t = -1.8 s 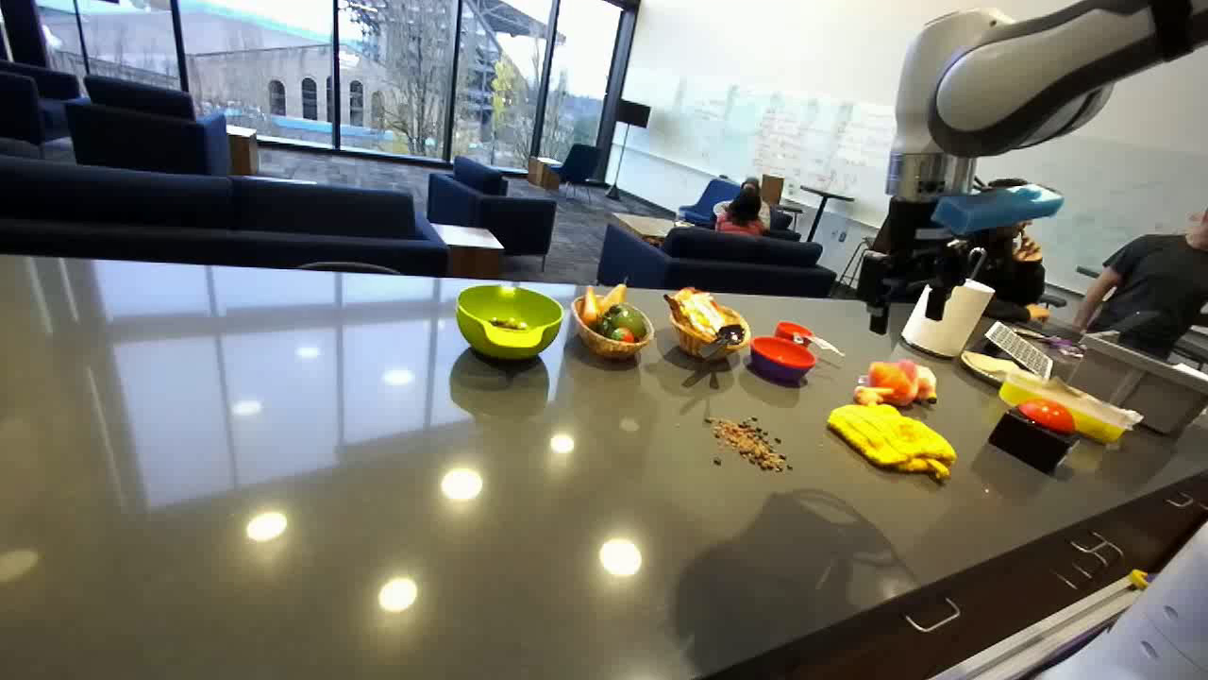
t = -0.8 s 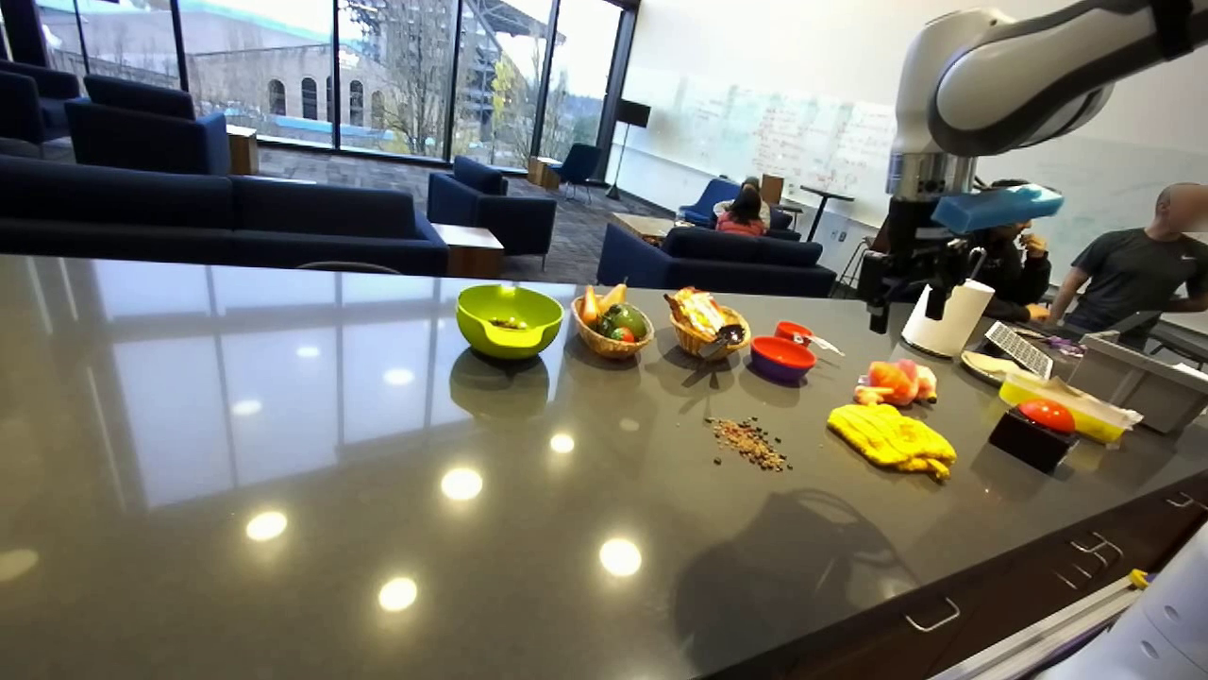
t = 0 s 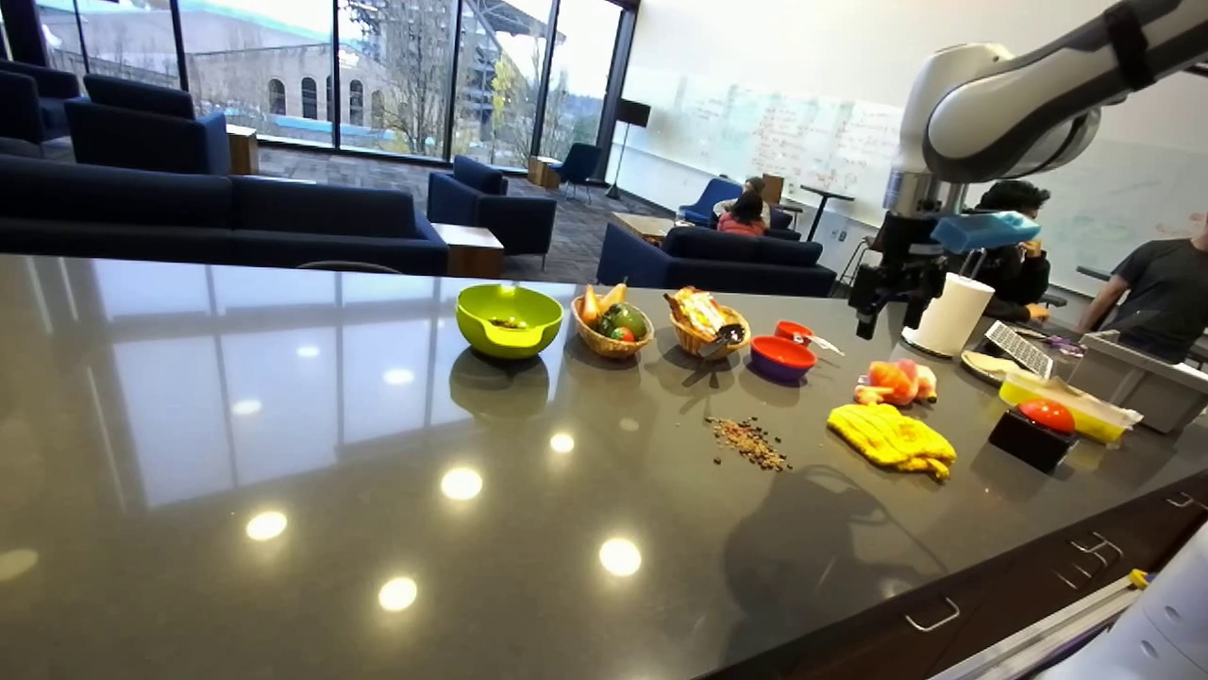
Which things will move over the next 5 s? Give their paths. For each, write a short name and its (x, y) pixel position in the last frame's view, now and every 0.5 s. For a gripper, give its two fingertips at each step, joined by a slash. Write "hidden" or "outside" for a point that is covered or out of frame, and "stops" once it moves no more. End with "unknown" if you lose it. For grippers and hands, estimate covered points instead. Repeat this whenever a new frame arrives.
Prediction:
gripper: (907, 329)/(865, 338) (903, 347)/(867, 355) (905, 357)/(872, 366) (904, 374)/(871, 383) (915, 389)/(880, 397) (928, 414)/(890, 419) (919, 427)/(879, 430) (909, 435)/(876, 437) (889, 433)/(878, 433) (886, 433)/(879, 433) (877, 430)/(870, 431)

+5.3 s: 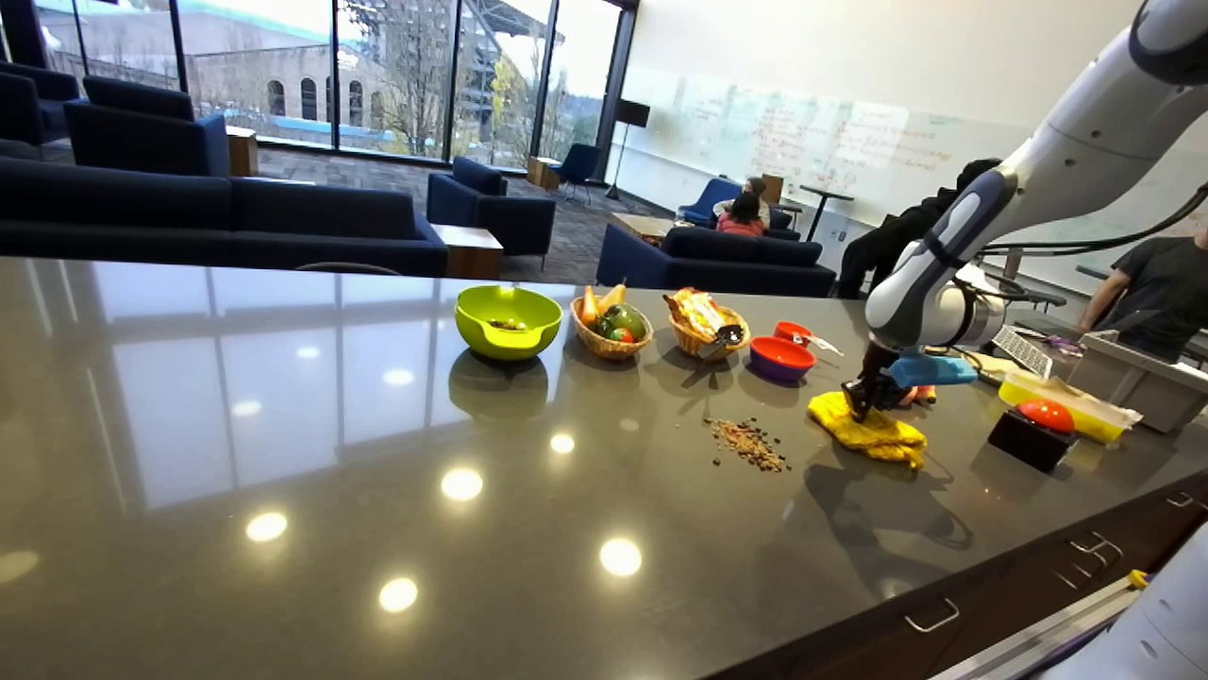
yellow cloth: (866, 429) (856, 431) (840, 434) (824, 437) (807, 443) (790, 458) (773, 480) (756, 496) (741, 505) (726, 515) (724, 516)
scattered brown beans and grains: (749, 444) (749, 444) (749, 444) (748, 444) (746, 445) (736, 452) (719, 467) (702, 479) (691, 484) (679, 490) (674, 493)
gripper: (864, 427)/(857, 428) (855, 428)/(848, 428) (836, 430)/(829, 431) (824, 434)/(816, 435) (802, 438)/(795, 439) (792, 452)/(784, 454) (774, 474)/(765, 476) (753, 489)/(744, 492) (734, 503)/(724, 506) (715, 508)/(706, 512) (715, 505)/(706, 510)

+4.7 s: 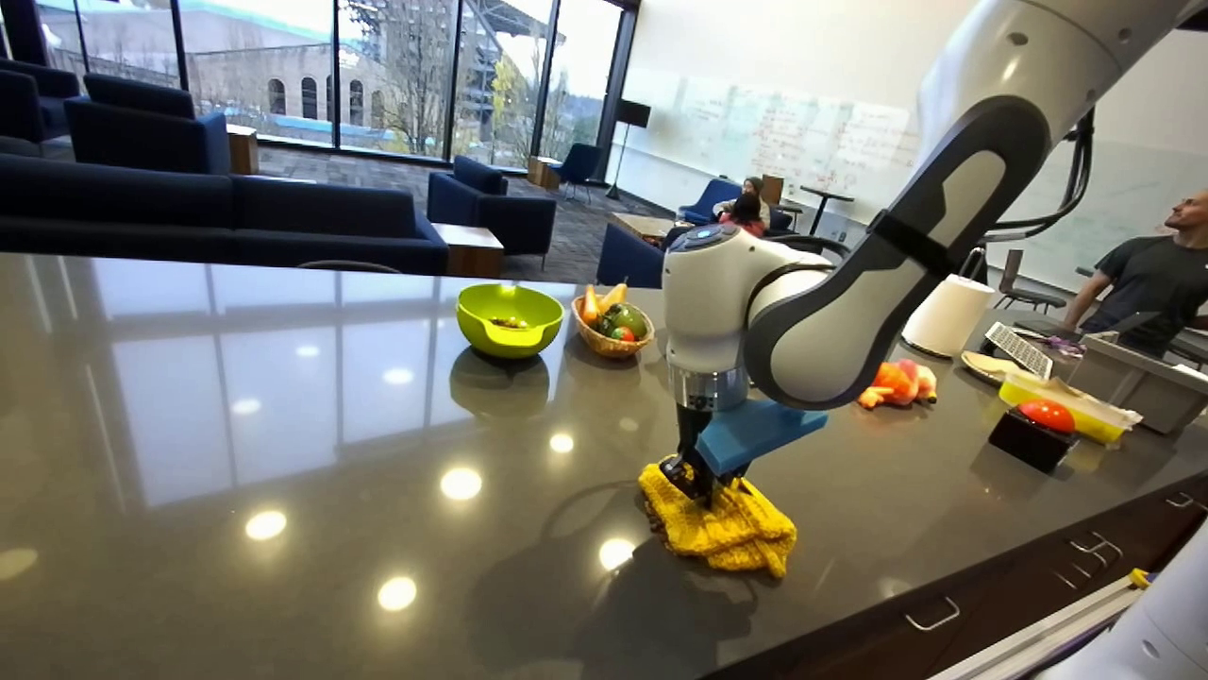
yellow cloth: (719, 519) (727, 512) (736, 505) (745, 498) (771, 486) (796, 474) (810, 455) (803, 433) (798, 425) (782, 430) (748, 439)
gripper: (715, 506)/(705, 511) (716, 502)/(707, 507) (724, 487)/(715, 492) (744, 484)/(735, 489) (773, 482)/(764, 486) (805, 468)/(797, 473) (810, 447)/(802, 451) (802, 424)/(794, 427) (800, 420)/(792, 424) (793, 423)/(785, 427) (754, 435)/(746, 438)

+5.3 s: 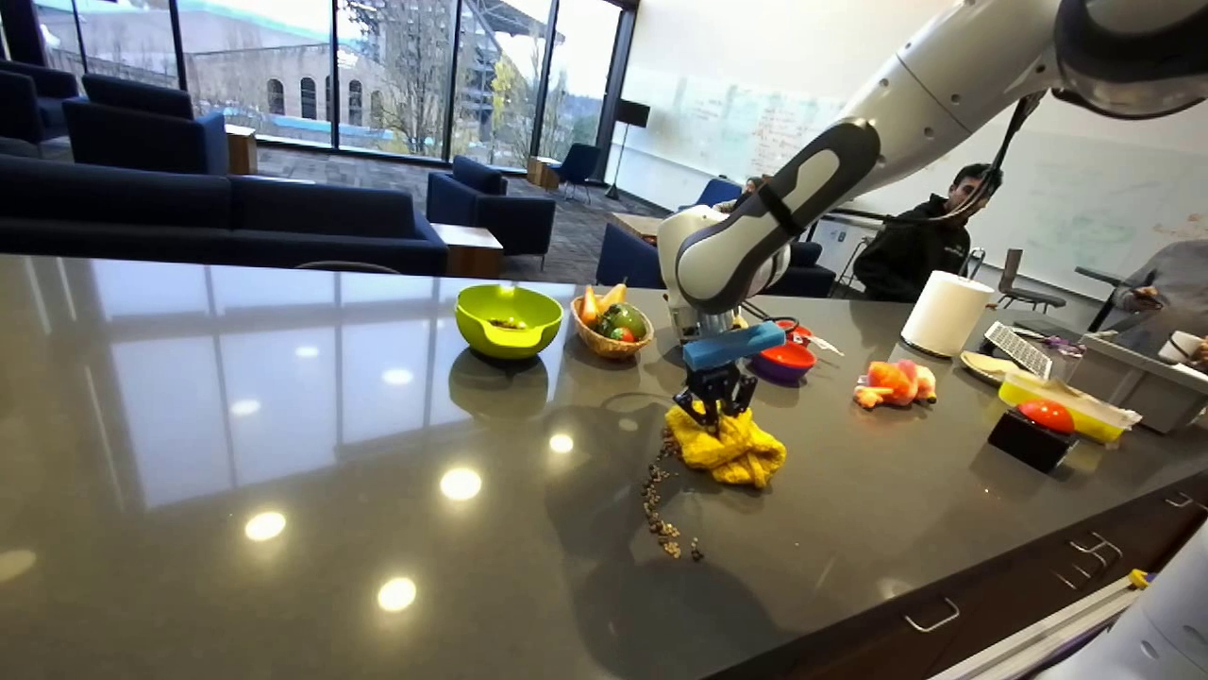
yellow cloth: (725, 446) (678, 464) (630, 482) (602, 491) (597, 491) (601, 463) (618, 446) (632, 435) (658, 419) (699, 401) (736, 390)
scattered brown beans and grains: (662, 497) (635, 501) (608, 504) (587, 509) stops
gripper: (729, 442)/(720, 445) (685, 456)/(676, 458) (636, 475)/(626, 476) (603, 488)/(593, 490) (602, 480)/(592, 484) (602, 452)/(594, 457) (620, 426)/(613, 431) (636, 425)/(628, 429) (657, 385)/(649, 387) (704, 357)/(696, 359) (742, 378)/(734, 380)

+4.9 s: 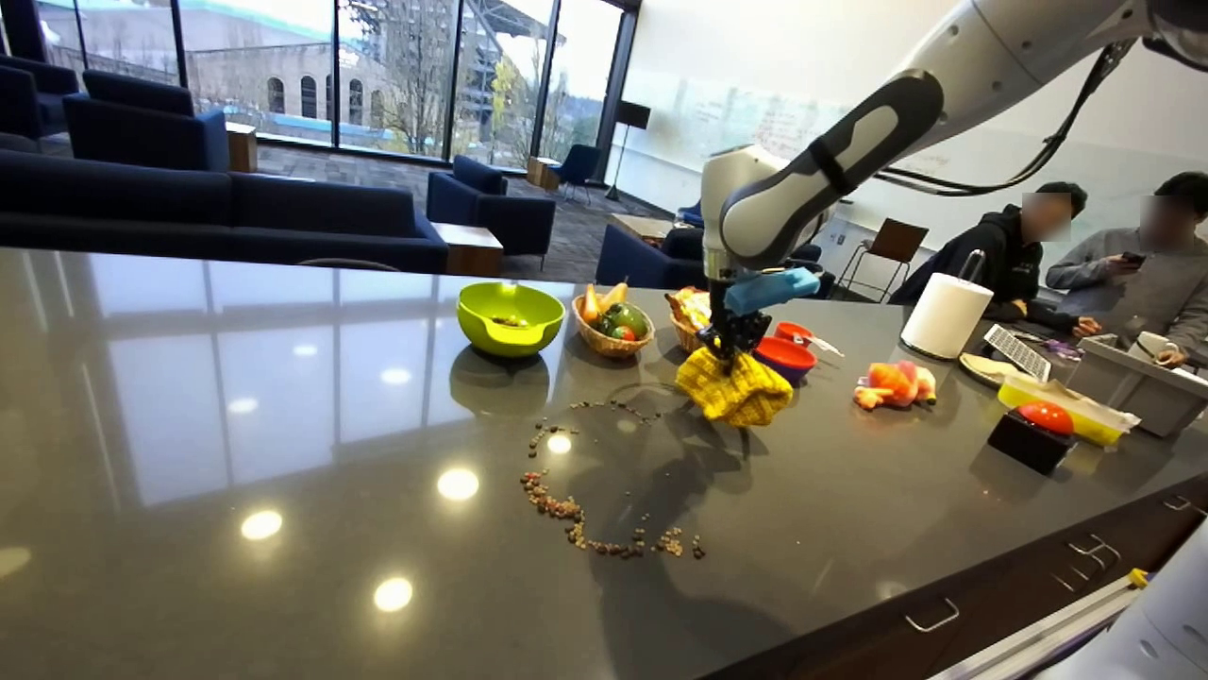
yellow cloth: (734, 385) (739, 413) (708, 429) (662, 436) (638, 427) (613, 419) (623, 399) (664, 369) (681, 390) (657, 410) (615, 424)
gripper: (739, 374)/(731, 376) (746, 413)/(739, 416) (712, 424)/(705, 427) (652, 438)/(643, 441) (597, 446)/(589, 449) (592, 420)/(585, 423) (630, 380)/(623, 383) (667, 350)/(661, 353) (689, 377)/(683, 379) (668, 404)/(661, 406) (618, 416)/(611, 419)

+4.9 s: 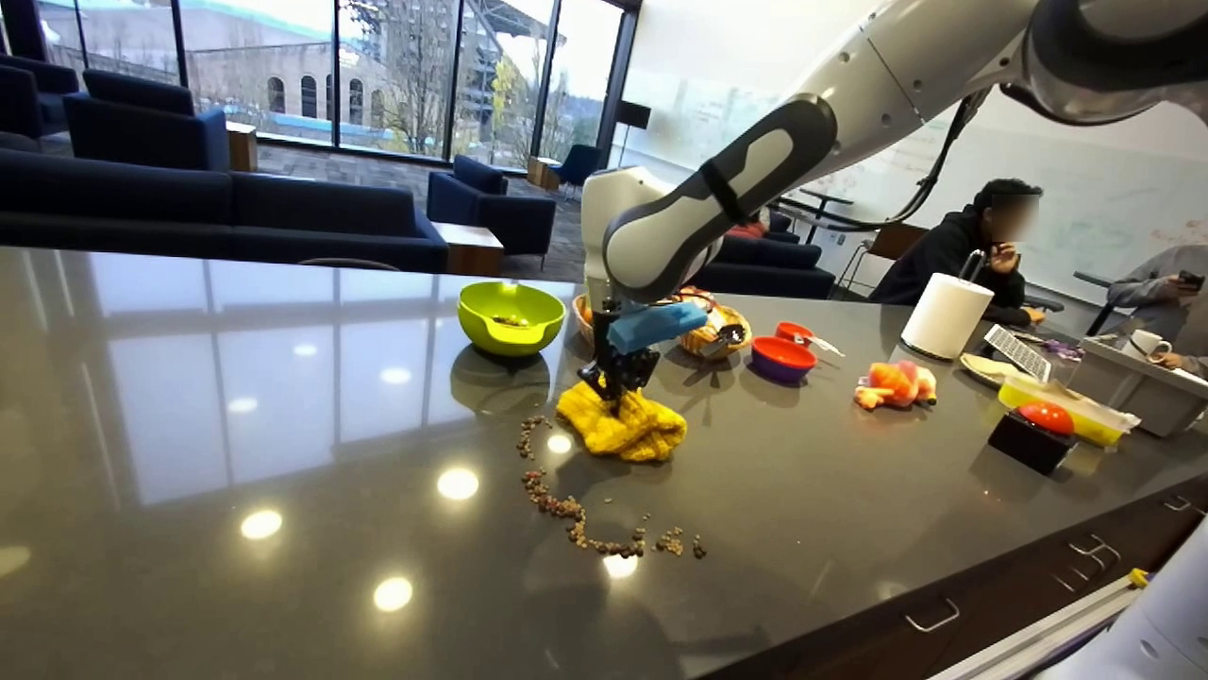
yellow cloth: (621, 421) (580, 437) (587, 416) (609, 407) (630, 399) (640, 395) (602, 405) (563, 415) (562, 407) (623, 379) (676, 374)
gripper: (625, 414)/(618, 417) (581, 428)/(574, 432) (592, 398)/(585, 402) (633, 351)/(626, 354) (654, 351)/(648, 353) (648, 387)/(641, 390) (609, 400)/(601, 402) (557, 410)/(549, 412) (566, 393)/(557, 396) (624, 354)/(617, 357) (699, 363)/(692, 366)

